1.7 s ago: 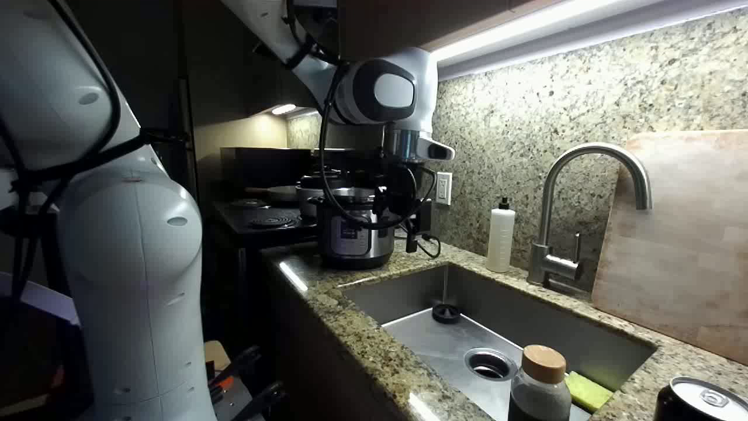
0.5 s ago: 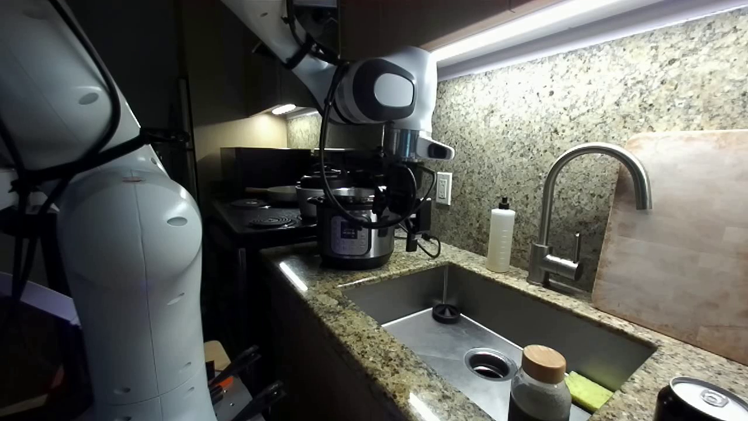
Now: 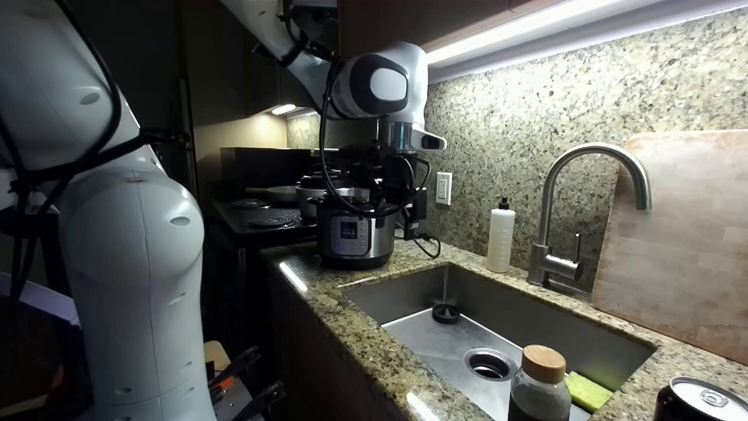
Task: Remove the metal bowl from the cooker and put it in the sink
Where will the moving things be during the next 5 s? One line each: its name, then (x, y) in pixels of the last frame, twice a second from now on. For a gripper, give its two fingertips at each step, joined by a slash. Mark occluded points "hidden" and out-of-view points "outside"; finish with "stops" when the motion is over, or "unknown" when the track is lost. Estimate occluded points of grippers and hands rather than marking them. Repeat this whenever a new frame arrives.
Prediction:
gripper: (408, 240)/(382, 229) (398, 220)/(375, 210) (389, 203)/(368, 196) (383, 185)/(363, 180) (375, 177)/(356, 172) (376, 185)/(358, 179) (381, 193)/(363, 186) (373, 197)/(358, 191) (370, 200)/(364, 198) stops

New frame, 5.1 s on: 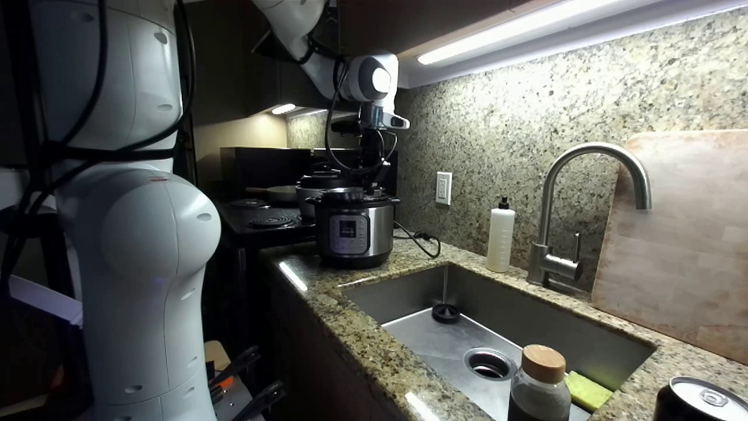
metal bowl: (354, 210) (351, 206) (349, 191) (349, 192) (351, 205) stops
gripper: (370, 195)/(368, 194) (365, 189)/(362, 188) (364, 173)/(362, 173) (353, 151)/(351, 150) (348, 139)/(346, 138) (350, 140)/(346, 139) (366, 152)/(354, 147) (370, 172)/(356, 162) (359, 190)/(346, 174) (355, 196)/(342, 178) (355, 199)/(343, 179)

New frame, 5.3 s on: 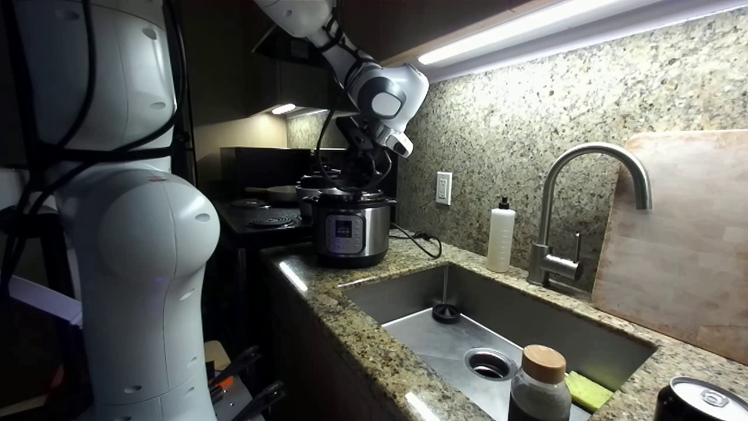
metal bowl: (352, 210) (352, 210) (352, 210) (352, 209) (352, 208) (352, 204) (350, 195) (349, 184) (347, 177) (346, 173) (352, 166)
gripper: (356, 198)/(343, 178) (356, 200)/(344, 180) (355, 202)/(348, 190) (355, 197)/(354, 195) (361, 196)/(360, 194) (362, 191)/(361, 190) (359, 182)/(358, 181) (350, 163)/(349, 162) (348, 158)/(346, 157) (348, 149)/(347, 148) (354, 137)/(353, 135)

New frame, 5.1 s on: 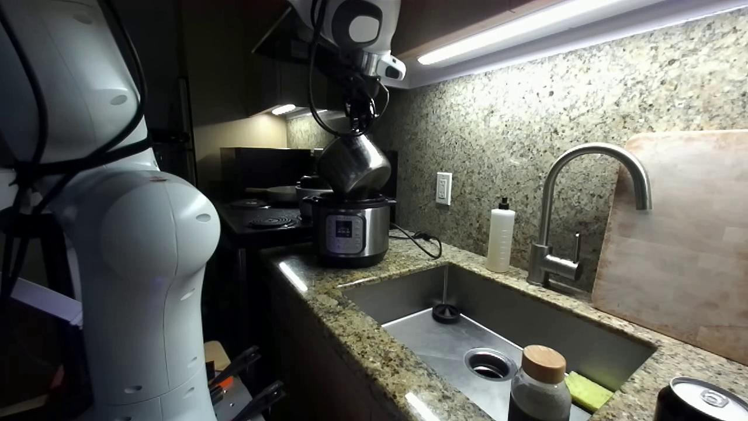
metal bowl: (353, 165) (358, 164) (363, 164) (365, 167) (366, 170) (365, 170) (365, 169) (370, 169) (374, 168) (380, 168) (386, 171)
gripper: (355, 136)/(354, 135) (362, 135)/(361, 134) (366, 133)/(365, 132) (369, 136)/(367, 135) (375, 147)/(374, 145) (372, 148)/(372, 146) (377, 149)/(376, 147) (385, 147)/(385, 146) (387, 146)/(387, 145) (391, 147)/(390, 145) (395, 147)/(394, 145)

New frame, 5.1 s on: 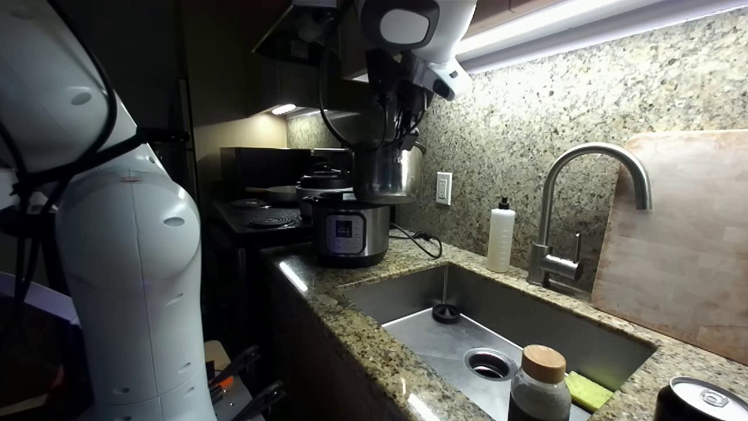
metal bowl: (388, 172) (386, 195) (387, 210) (398, 214) (415, 220) (429, 241) (431, 254) (437, 260) (445, 263) (447, 267) (448, 270)
gripper: (397, 147)/(396, 146) (393, 167)/(393, 166) (391, 176)/(391, 174) (402, 178)/(402, 176) (420, 184)/(420, 182) (437, 202)/(438, 200) (441, 220)/(441, 218) (444, 223)/(445, 221) (452, 224)/(453, 222) (453, 228)/(454, 226) (453, 231)/(453, 229)

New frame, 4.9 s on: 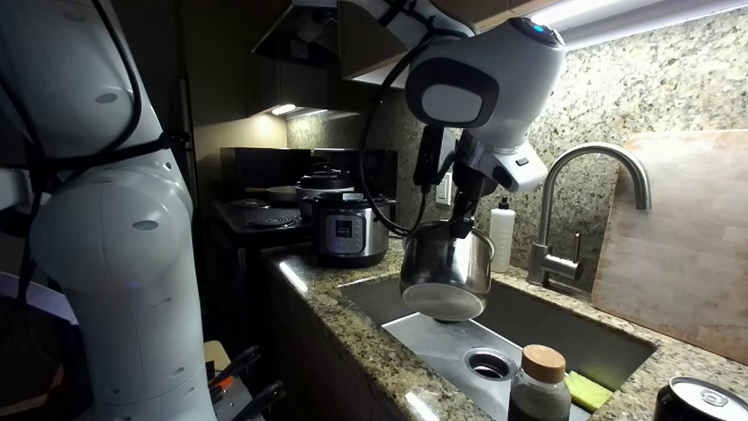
metal bowl: (448, 270) (447, 270) (441, 265) (451, 263) (461, 281) (465, 293) (467, 302) (470, 312) (473, 324) (476, 336) (479, 346)
gripper: (453, 231)/(453, 229) (453, 231)/(453, 230) (449, 231)/(449, 229) (461, 228)/(462, 226) (475, 254)/(476, 252) (485, 269)/(486, 267) (485, 277)/(486, 275) (487, 286)/(488, 284) (488, 295)/(492, 287) (490, 300)/(501, 275) (492, 302)/(506, 267)

